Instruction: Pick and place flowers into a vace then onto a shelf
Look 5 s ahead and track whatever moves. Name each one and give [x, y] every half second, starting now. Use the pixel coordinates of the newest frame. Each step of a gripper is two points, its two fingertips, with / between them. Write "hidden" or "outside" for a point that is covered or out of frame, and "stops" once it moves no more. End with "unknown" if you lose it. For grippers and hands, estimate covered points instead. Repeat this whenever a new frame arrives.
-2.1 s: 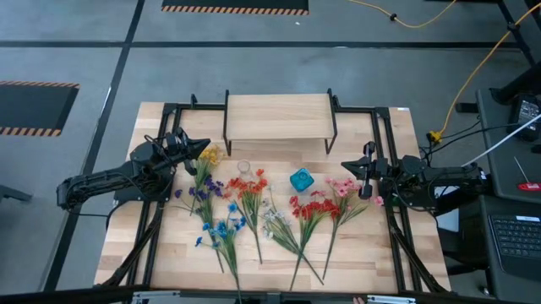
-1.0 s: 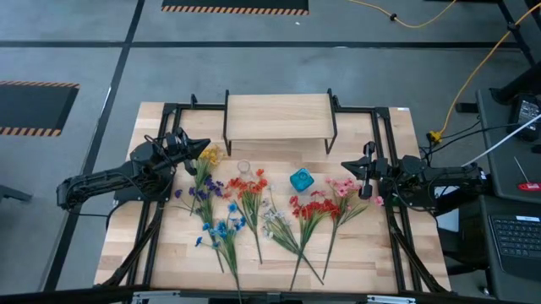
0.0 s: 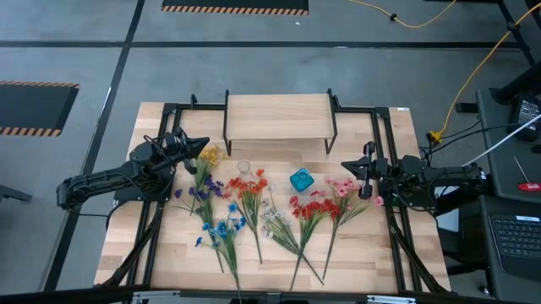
robot's left gripper: [210, 138]/[210, 139] [210, 139]/[210, 139] [212, 148]/[212, 148] [214, 151]/[214, 151] [215, 151]/[215, 151] [219, 160]/[219, 160] [222, 169]/[222, 169] [236, 189]/[236, 189] [236, 197]/[236, 197] stops
robot's right gripper: [342, 164]/[342, 163] [343, 163]/[343, 163] [343, 163]/[343, 162] [339, 164]/[339, 163] [331, 168]/[331, 168] [321, 174]/[321, 173] [313, 177]/[313, 177] [307, 190]/[307, 190] [309, 212]/[309, 212] [305, 217]/[305, 217] [304, 225]/[304, 225]

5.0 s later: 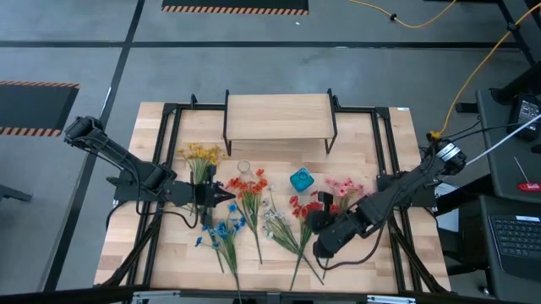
robot's right gripper: [304, 225]/[304, 225] [303, 239]/[303, 238] [301, 241]/[302, 235] [299, 247]/[301, 236] [297, 250]/[299, 239] [294, 251]/[296, 241] [292, 249]/[295, 239] [293, 248]/[295, 239] [294, 248]/[297, 239] [294, 246]/[296, 239] [295, 244]/[295, 243]

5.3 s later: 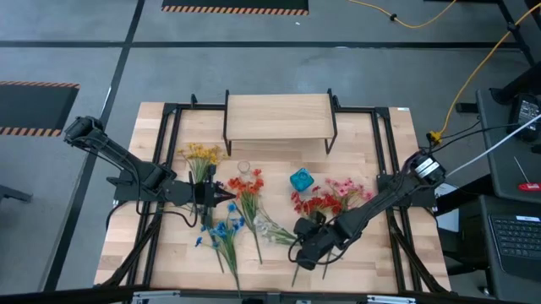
white flower bunch: [285, 234] [292, 223] [299, 212] [293, 187] [291, 163] [292, 144] [290, 140] [285, 141] [286, 145] [288, 150] [285, 153]
robot's right gripper: [297, 241]/[298, 240] [308, 238]/[308, 238] [313, 225]/[313, 224] [309, 196]/[310, 196] [298, 173]/[299, 173] [305, 161]/[305, 161] [301, 157]/[301, 157] [294, 157]/[294, 157] [302, 158]/[302, 158] [299, 162]/[299, 162] [296, 165]/[296, 163]

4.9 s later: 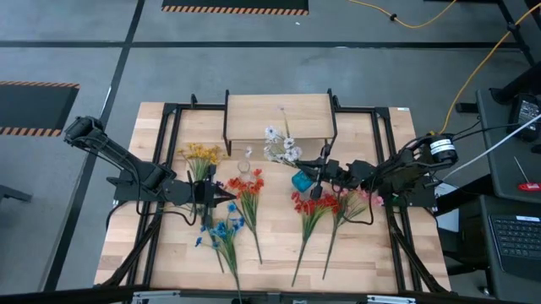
white flower bunch: [286, 153] [283, 155] [286, 158] [292, 161] stops
robot's right gripper: [296, 165]/[297, 163] [295, 167]/[296, 164] [294, 170]/[297, 161] [302, 168]/[304, 159] [310, 179]/[311, 169] [312, 181]/[313, 175] [315, 194]/[315, 193] [317, 211]/[317, 211] [318, 225]/[318, 225] [318, 243]/[318, 243] [317, 243]/[318, 242]

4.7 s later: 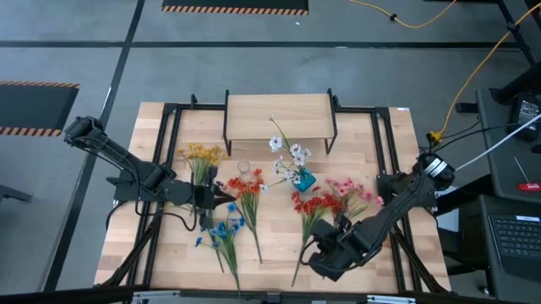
pink flower bunch: [344, 214] [344, 214] [344, 214] [344, 214] [344, 214] [344, 214] [344, 214] [344, 214] [344, 214] [340, 208] [338, 204]
robot's right gripper: [318, 242]/[318, 242] [317, 243]/[318, 242] [313, 237]/[315, 235] [308, 239]/[316, 232] [306, 236]/[315, 231] [305, 234]/[315, 230] [305, 231]/[314, 227] [303, 228]/[312, 223] [305, 224]/[314, 219] [314, 226]/[316, 225] [314, 233]/[315, 232]

